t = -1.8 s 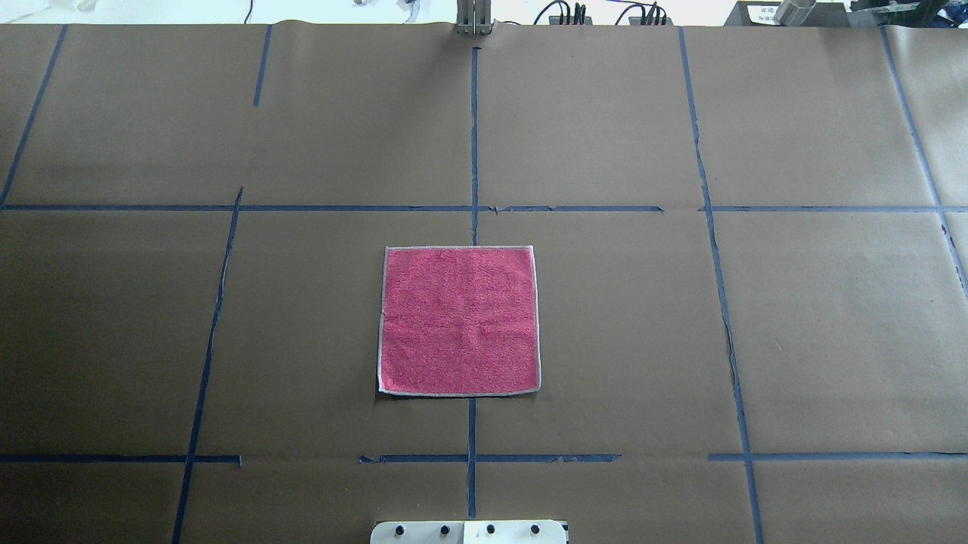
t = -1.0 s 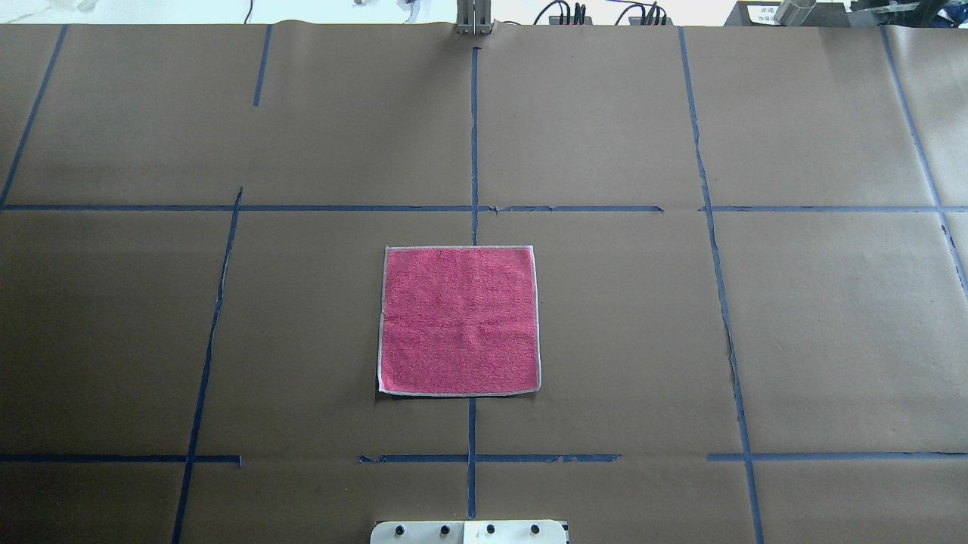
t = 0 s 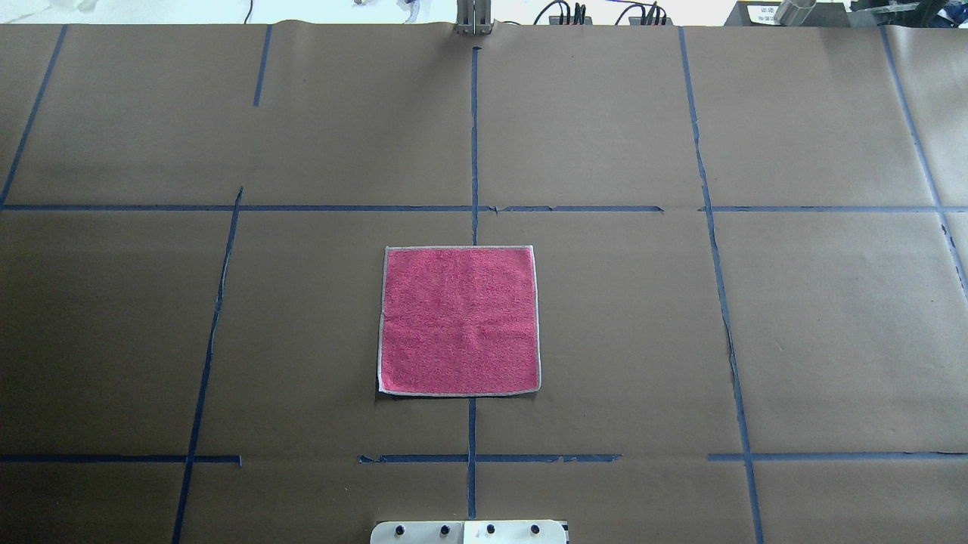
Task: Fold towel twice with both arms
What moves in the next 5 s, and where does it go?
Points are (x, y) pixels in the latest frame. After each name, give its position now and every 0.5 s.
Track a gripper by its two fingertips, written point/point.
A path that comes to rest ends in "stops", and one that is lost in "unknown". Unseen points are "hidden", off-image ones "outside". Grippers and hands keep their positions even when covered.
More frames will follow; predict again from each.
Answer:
robot's left gripper: outside outside outside outside outside outside outside (35, 265)/(88, 252) (182, 316)/(236, 290) (287, 361)/(342, 332) (314, 375)/(370, 348)
robot's right gripper: outside outside outside outside (925, 267)/outside (828, 261)/(883, 271) (713, 272)/(769, 289) (607, 317)/(664, 330) (539, 361)/(599, 378) (520, 367)/(571, 388) (517, 372)/(558, 390)

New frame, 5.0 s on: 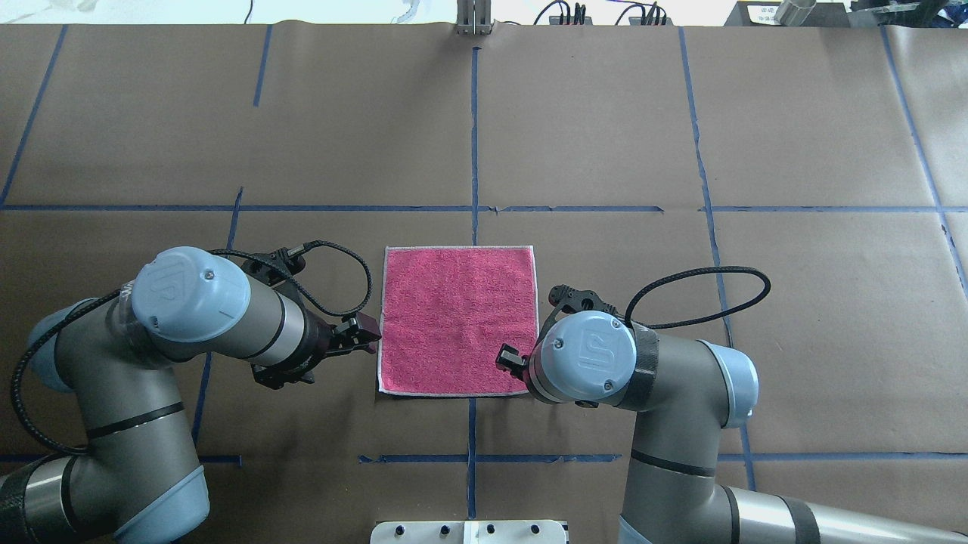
robot's left gripper: (315, 376)/(371, 348) (316, 376)/(372, 349) (316, 376)/(372, 349) (334, 390)/(388, 363) (350, 392)/(394, 370) (370, 387)/(397, 373) (372, 386)/(395, 374) (376, 388)/(396, 378) (377, 397)/(397, 388) (387, 394)/(387, 394) (396, 394)/(396, 393)
robot's right gripper: (517, 372)/(558, 391) (522, 380)/(550, 392) (533, 388)/(537, 389) (534, 387)/(534, 388) (535, 387)/(535, 388) (535, 387)/(536, 387) (535, 387)/(536, 388) (535, 387)/(536, 388) (536, 387)/(536, 388) (536, 387)/(536, 388) (547, 388)/(547, 388)

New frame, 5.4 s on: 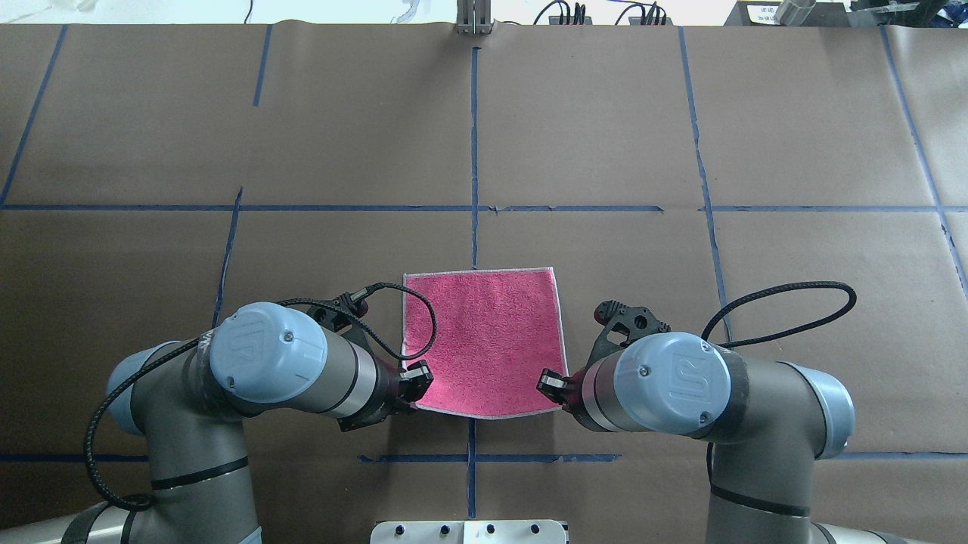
pink and grey towel: (482, 342) (482, 335) (482, 321) (482, 314) (481, 311) stops
robot's left gripper: (411, 405)/(411, 405) (411, 393)/(411, 393) (405, 346)/(405, 346) (406, 307)/(406, 307) (404, 294)/(404, 294) (400, 292)/(410, 286) (393, 299)/(426, 279) (398, 315)/(428, 289) (394, 336)/(425, 303) (396, 349)/(425, 318) (402, 347)/(417, 332)
robot's right gripper: (567, 404)/(567, 404) (567, 375)/(567, 375) (556, 318)/(556, 319) (563, 291)/(563, 291) (555, 283)/(556, 283) (554, 282)/(558, 284) (532, 271)/(568, 291) (552, 264)/(593, 289) (561, 254)/(605, 282) stops

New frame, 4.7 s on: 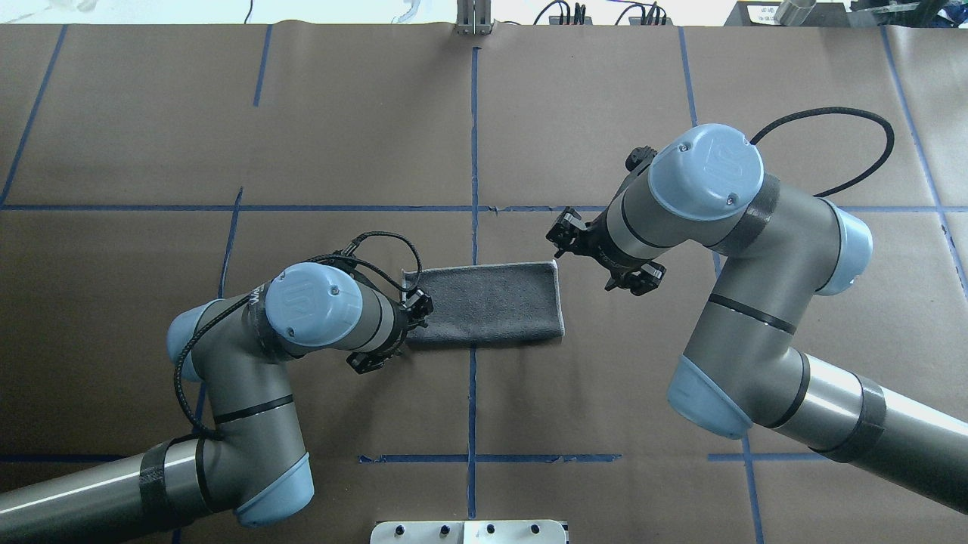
pink and grey towel: (481, 305) (481, 305) (470, 308) (457, 304) (472, 311) (487, 313) stops
robot's left gripper: (398, 350)/(424, 323) (405, 343)/(411, 337) (394, 336)/(395, 336) (379, 298)/(380, 298) (434, 302)/(435, 301) (491, 326)/(491, 326) (516, 319)/(517, 319) (516, 335)/(534, 324) (498, 333)/(548, 303) (414, 302)/(470, 283) (285, 260)/(341, 256)
robot's right gripper: (560, 254)/(606, 283) (559, 255)/(606, 284) (559, 255)/(605, 285) (562, 253)/(609, 284) (589, 249)/(643, 284) (601, 248)/(654, 283) (602, 248)/(655, 283) (603, 248)/(656, 283) (608, 241)/(661, 277) (650, 223)/(705, 254) (745, 211)/(806, 229)

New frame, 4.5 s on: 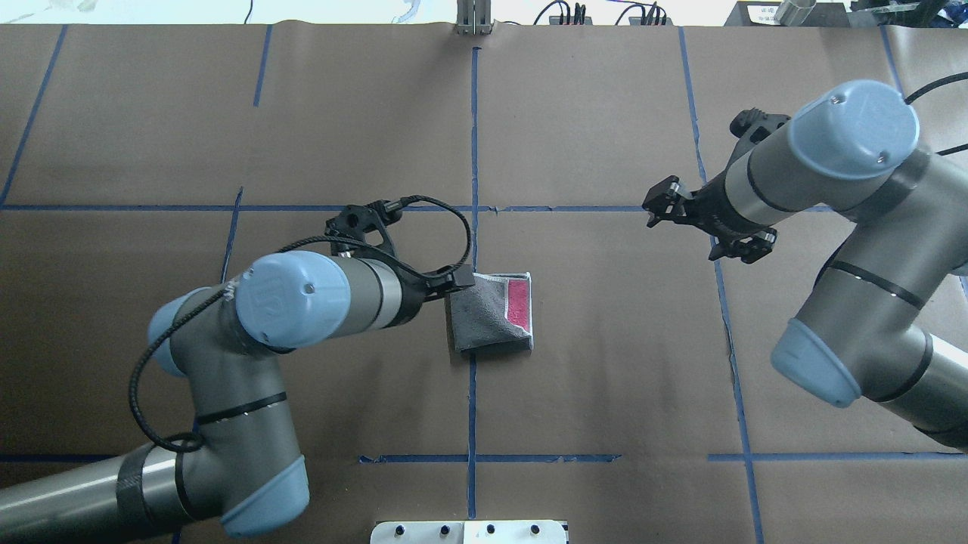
robot's left gripper: (407, 300)/(463, 281) (277, 258)/(332, 255) (112, 232)/(166, 243) outside outside outside outside stops
robot's right gripper: (654, 223)/(710, 252) (751, 211)/(813, 228) (859, 221)/(922, 229) (964, 237)/outside outside outside outside outside outside stops

